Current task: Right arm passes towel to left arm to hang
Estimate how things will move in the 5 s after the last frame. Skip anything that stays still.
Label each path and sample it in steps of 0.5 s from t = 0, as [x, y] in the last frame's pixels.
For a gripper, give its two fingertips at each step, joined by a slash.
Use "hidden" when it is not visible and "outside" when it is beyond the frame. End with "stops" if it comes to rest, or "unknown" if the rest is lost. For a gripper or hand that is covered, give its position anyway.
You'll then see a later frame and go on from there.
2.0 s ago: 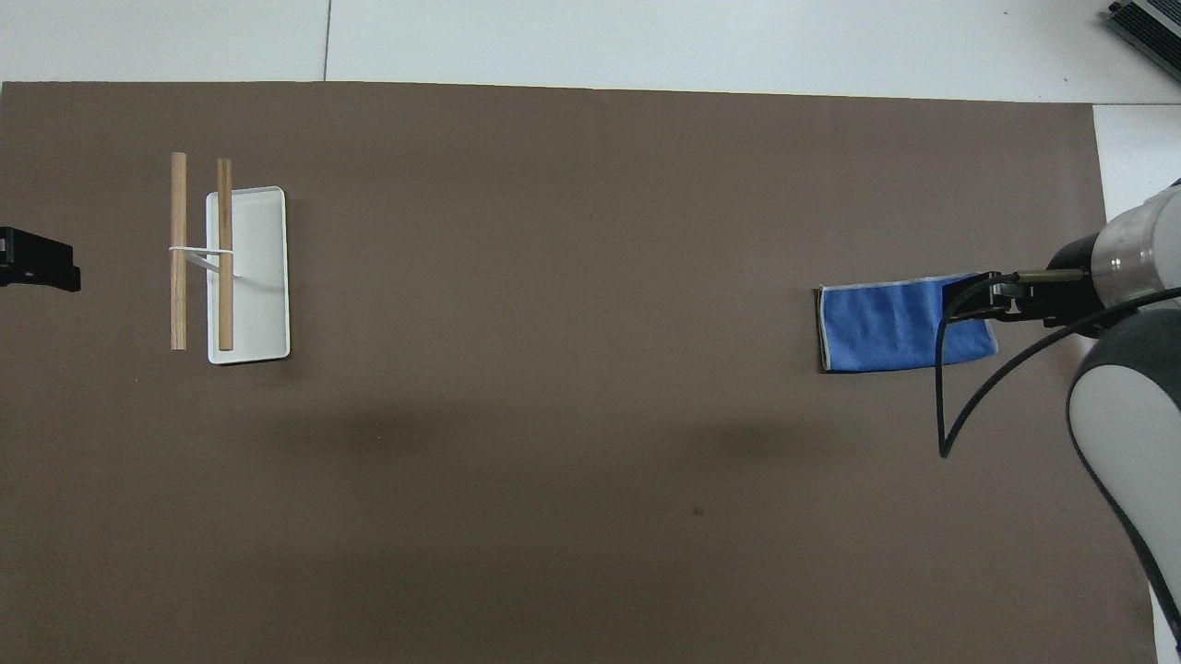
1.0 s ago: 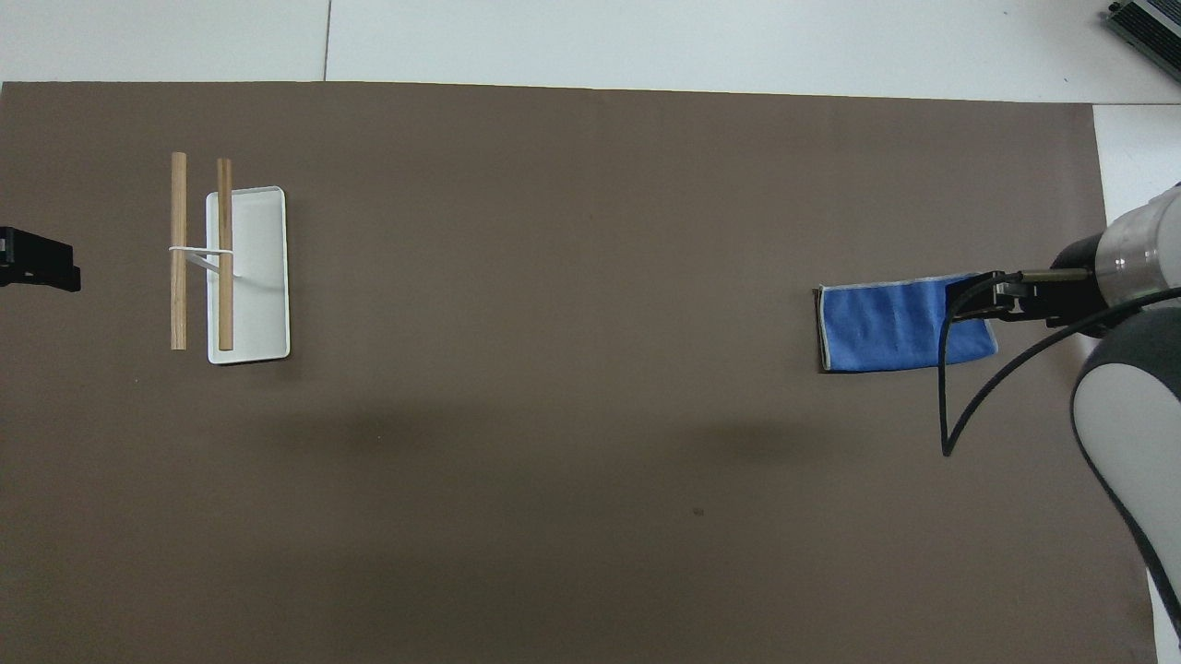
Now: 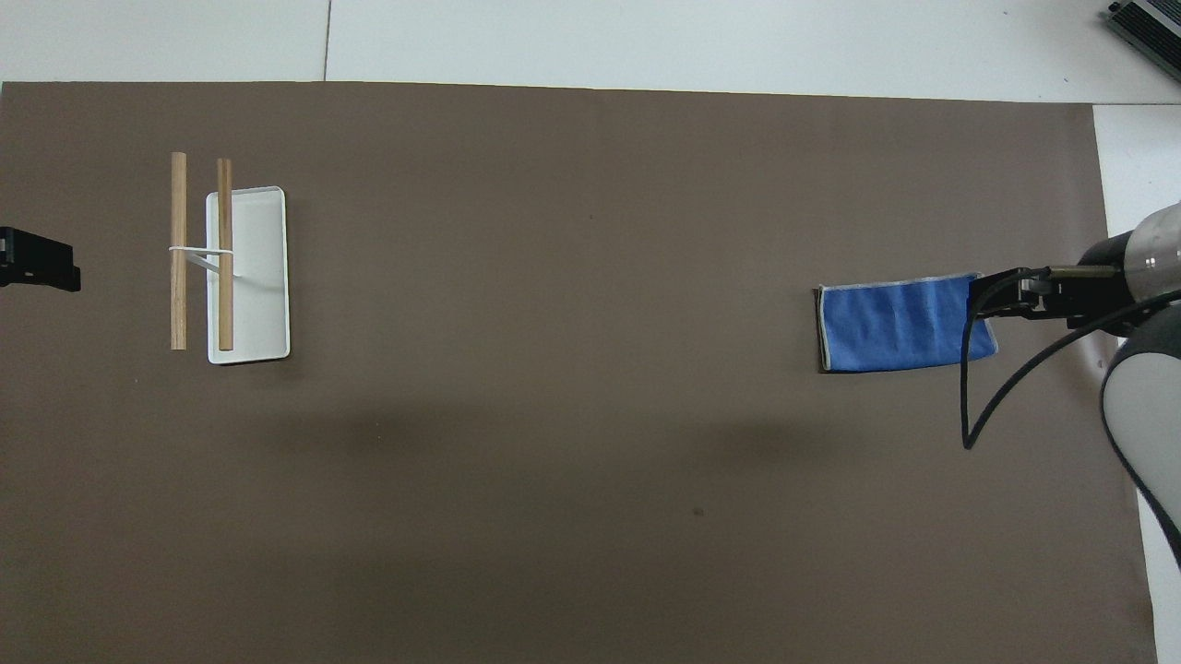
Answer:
blue towel: [904, 325] [904, 325] [904, 325] [904, 325] [904, 325] [904, 325] [904, 325] [904, 321] [900, 306] [907, 252] [781, 242]
robot's right gripper: [1068, 317]/[973, 310] [1048, 298]/[960, 289] [999, 305]/[924, 297] [955, 299]/[888, 292] [933, 299]/[870, 294] [925, 307]/[863, 307] [927, 315]/[866, 317] [910, 314]/[886, 314] [909, 300]/[899, 301] [932, 239]/[920, 239] [810, 231]/[798, 229]

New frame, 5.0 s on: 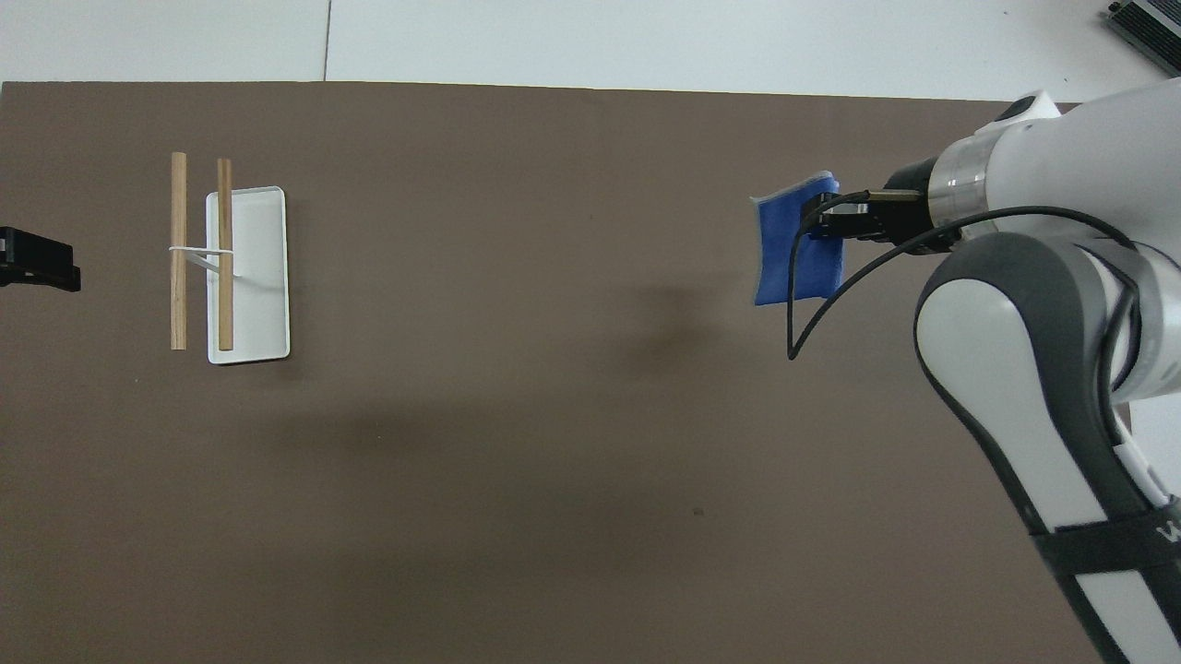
blue towel: [797, 242] [629, 246] [532, 233] [482, 234] [482, 236] [485, 234] [489, 233] [491, 232] [496, 236] [499, 242] [467, 287]
robot's left gripper: [66, 279]/outside [68, 286]/outside [86, 286]/outside [201, 247]/[137, 291] [316, 203]/[300, 285] [424, 222]/[419, 306] [431, 218]/[439, 300] [448, 227]/[454, 293] [469, 243]/[472, 284] [471, 262]/[471, 264] [432, 245]/[432, 246]
robot's right gripper: [823, 229]/[811, 228] [660, 238]/[649, 234] [565, 223]/[556, 214] [518, 225]/[509, 215] [516, 228]/[507, 217] [519, 227]/[511, 217] [522, 225]/[514, 215] [524, 224]/[516, 214] [525, 224]/[517, 213] [526, 223]/[518, 213] [593, 227]/[560, 172]

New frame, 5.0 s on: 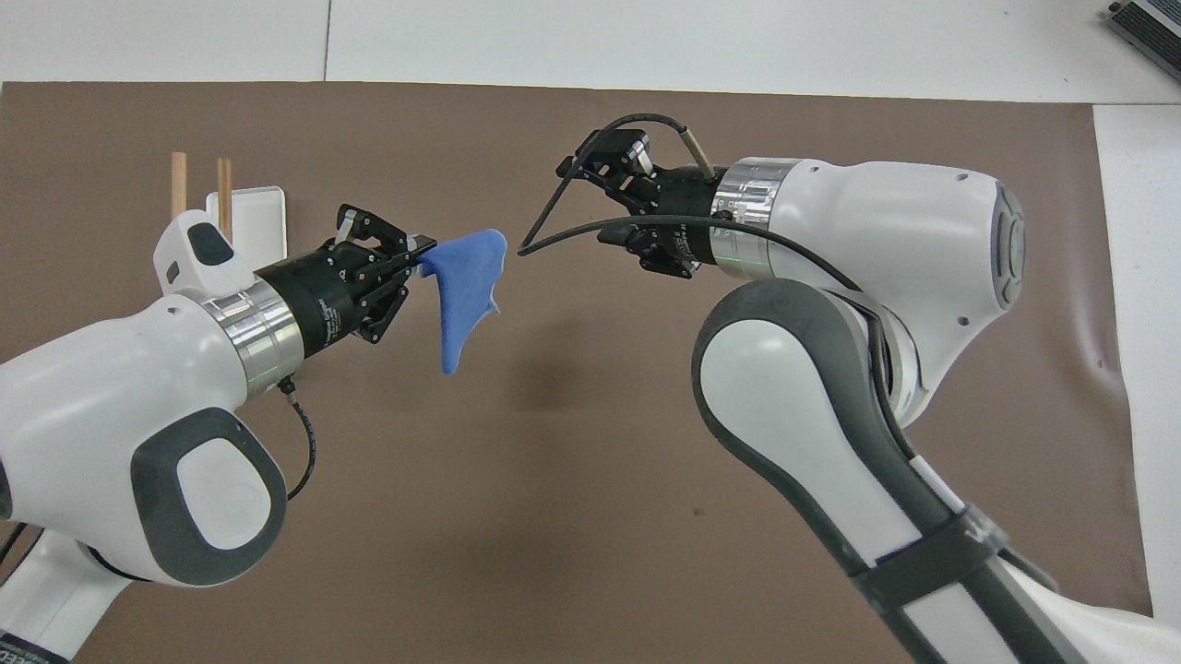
blue towel: [465, 290] [336, 255] [244, 257] [198, 236] [191, 236] [205, 236] [212, 238] stops
robot's left gripper: [426, 242]/[426, 244] [272, 210]/[272, 212] [165, 225]/[165, 227] [73, 202]/[73, 204] [70, 205]/[70, 206] [111, 241]/[111, 242] [131, 265]/[132, 275] [122, 248]/[127, 298] [117, 259]/[114, 306] [61, 263]/[37, 309] [21, 263]/outside
robot's right gripper: [600, 228]/[565, 170] [782, 242]/[717, 195] [911, 269]/[826, 250] [956, 278]/[868, 269] [978, 283]/[889, 280] [1022, 318]/[932, 314] [1040, 318]/[950, 313] [1058, 311]/[964, 306] [1058, 310]/[964, 305] [1058, 310]/[964, 305] [1068, 310]/[974, 304]

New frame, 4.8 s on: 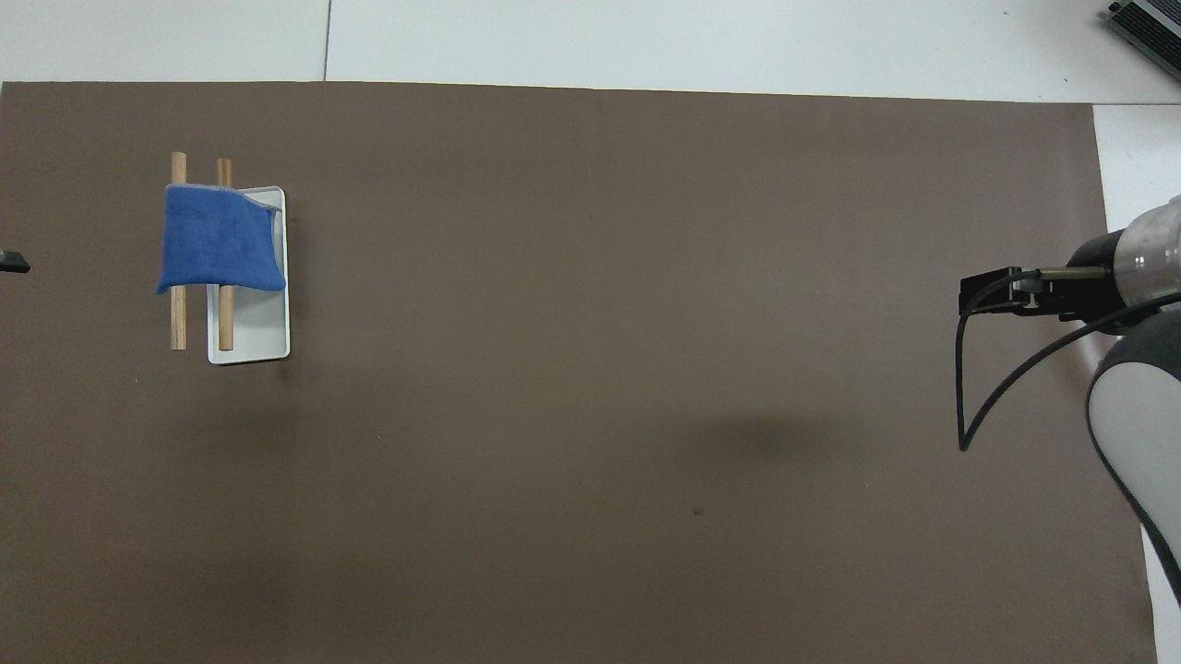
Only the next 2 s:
robot's left gripper: [14, 263]/outside [100, 269]/[23, 297] [169, 284]/[90, 294] [170, 282]/[65, 290] [166, 269]/[61, 274]

